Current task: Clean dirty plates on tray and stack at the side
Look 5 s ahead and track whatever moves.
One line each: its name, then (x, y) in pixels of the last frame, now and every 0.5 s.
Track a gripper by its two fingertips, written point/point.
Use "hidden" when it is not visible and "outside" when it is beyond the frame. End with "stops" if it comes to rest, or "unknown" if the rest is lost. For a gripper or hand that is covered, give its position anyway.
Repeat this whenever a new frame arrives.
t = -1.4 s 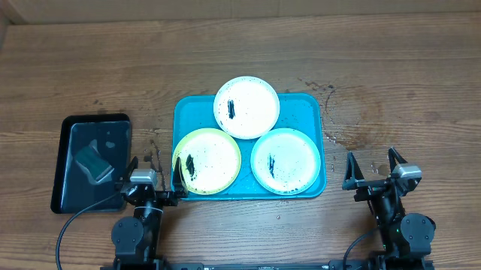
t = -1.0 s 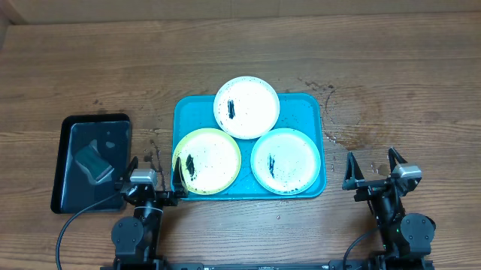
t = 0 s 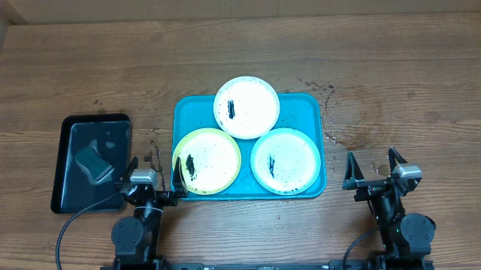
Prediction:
left gripper: (135, 157)/(179, 157) (139, 153)/(183, 156) (143, 149)/(186, 156) (137, 151)/(175, 155) (113, 160)/(142, 153) (90, 170)/(108, 151) (89, 169)/(108, 152) (89, 168)/(104, 155) (90, 169)/(106, 157) (87, 163)/(103, 148) (84, 161)/(100, 144)

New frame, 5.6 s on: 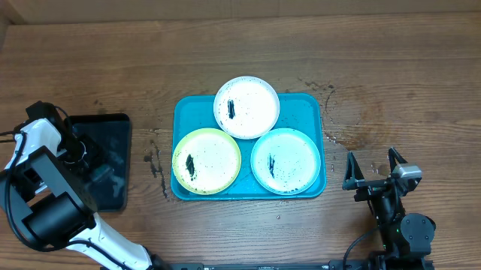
green sponge: (95, 167) (95, 168) (94, 167) (96, 169) (98, 171) (99, 173) (101, 175) (99, 170) (84, 148) (101, 166) (101, 168)
left gripper: (88, 169)/(103, 155) (90, 170)/(110, 154) (89, 170)/(103, 159) (85, 166)/(99, 153) (89, 169)/(108, 154) (91, 172)/(109, 159) (92, 175)/(107, 164) (89, 171)/(102, 161) (78, 149)/(87, 139) (90, 165)/(103, 154) (92, 170)/(108, 156)

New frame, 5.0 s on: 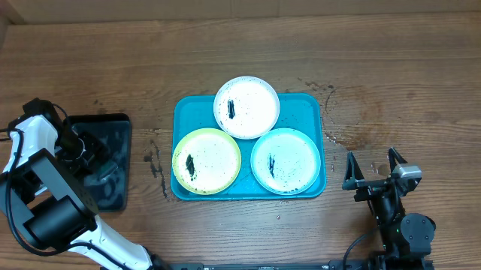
green sponge: (101, 168) (102, 168) (98, 164) (95, 150) (99, 125) (71, 121) (74, 121) (74, 116) (84, 124) (92, 133) (100, 143)
left gripper: (92, 170)/(108, 156) (91, 168)/(106, 154) (90, 168)/(103, 156) (90, 156)/(100, 146) (94, 130)/(98, 121) (69, 126)/(71, 118) (71, 127)/(72, 119) (71, 122)/(68, 114) (83, 130)/(79, 121) (91, 139)/(88, 130) (97, 148)/(96, 139)

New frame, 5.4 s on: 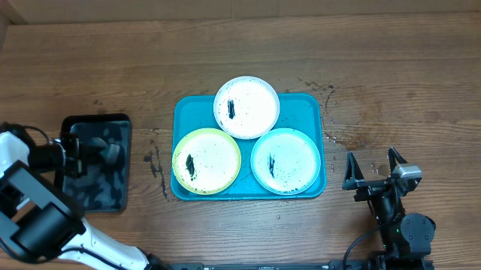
green sponge: (106, 151) (83, 130) (98, 144) (98, 140) (94, 121) (182, 135) (207, 153) (216, 159) stops
left gripper: (102, 156)/(103, 147) (81, 136)/(83, 127) (94, 149)/(96, 140) (91, 145)/(95, 136) (87, 125)/(92, 117) (177, 138)/(185, 133) (202, 153)/(213, 150) (195, 149)/(209, 141) (166, 133)/(181, 121) (147, 128)/(159, 119) (148, 128)/(160, 119)
right gripper: (350, 152)/(392, 148) (350, 152)/(392, 148) (350, 152)/(392, 148) (350, 152)/(392, 148) (350, 152)/(392, 148) (350, 152)/(392, 148) (350, 152)/(392, 148) (350, 152)/(392, 148) (350, 152)/(391, 147) (336, 167)/(373, 142) (325, 151)/(353, 139)

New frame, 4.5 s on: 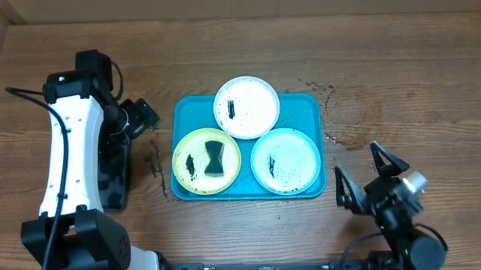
green sponge: (214, 158) (214, 158) (214, 158) (214, 158) (214, 158) (214, 158) (215, 158) (214, 158) (213, 158) (208, 160) (181, 154)
left gripper: (147, 128)/(159, 119) (148, 128)/(160, 119) (148, 128)/(160, 119) (149, 128)/(161, 119) (150, 129)/(162, 121) (162, 129)/(175, 121) (183, 147)/(196, 140) (197, 156)/(210, 150) (206, 158)/(222, 153) (202, 160)/(214, 157) (177, 154)/(188, 154)
right gripper: (336, 167)/(373, 142) (325, 151)/(353, 139) (245, 144)/(260, 136) (247, 147)/(266, 150) (228, 162)/(252, 163) (225, 163)/(252, 167) (225, 163)/(245, 164) (225, 164)/(242, 163) stops

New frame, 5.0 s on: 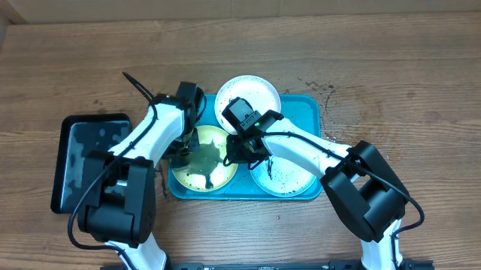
green sponge: (181, 154) (207, 154) (212, 156) (194, 156) (210, 158) (196, 164) (171, 156) (127, 135) (106, 155) (99, 156) (98, 163)
yellow plate: (204, 159) (205, 160) (205, 160) (205, 160) (205, 160) (204, 161) (203, 158) (198, 144) (202, 131) (207, 133) (208, 134)
left gripper: (177, 154)/(188, 154) (202, 153)/(214, 152) (206, 155)/(217, 153) (189, 156)/(201, 155) (204, 157)/(216, 155) (190, 163)/(202, 161) (166, 155)/(177, 152) (122, 138)/(132, 130) (100, 158)/(108, 150) (95, 160)/(104, 151) (88, 136)/(101, 125)
right gripper: (224, 165)/(240, 163) (224, 165)/(240, 163) (224, 165)/(240, 163) (224, 165)/(240, 163) (224, 165)/(240, 163) (224, 165)/(240, 163) (223, 163)/(239, 161) (219, 154)/(234, 150) (219, 148)/(235, 140) (220, 149)/(238, 142) (224, 146)/(238, 140)

